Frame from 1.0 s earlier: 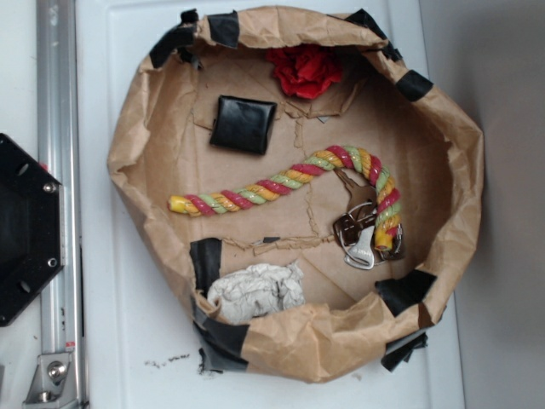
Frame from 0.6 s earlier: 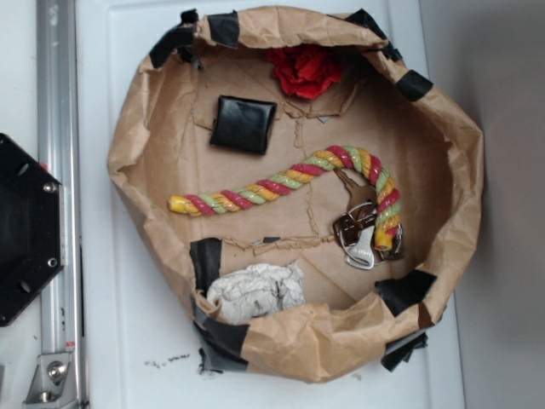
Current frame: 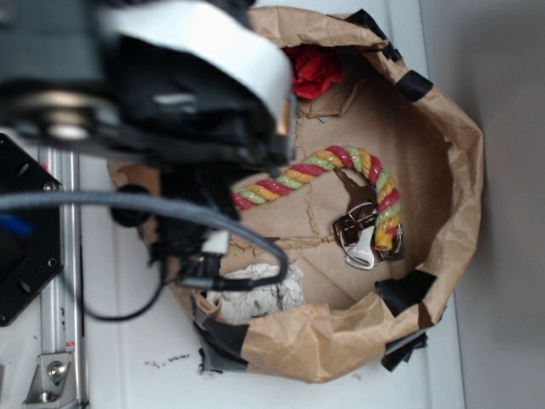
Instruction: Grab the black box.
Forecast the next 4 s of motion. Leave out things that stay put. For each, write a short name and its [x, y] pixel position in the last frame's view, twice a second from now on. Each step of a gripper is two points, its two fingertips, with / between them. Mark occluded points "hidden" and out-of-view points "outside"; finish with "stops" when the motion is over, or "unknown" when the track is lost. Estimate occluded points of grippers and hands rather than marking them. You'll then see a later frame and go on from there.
black box: hidden hidden [244, 124] [244, 124] hidden hidden hidden [257, 122] [250, 112]
robot gripper: [215, 166]/[232, 94] [239, 154]/[258, 92] [234, 146]/[260, 95] [232, 142]/[258, 93] [229, 149]/[250, 97] [225, 159]/[242, 102] [236, 157]/[249, 104] [244, 143]/[257, 96] [237, 133]/[252, 87]

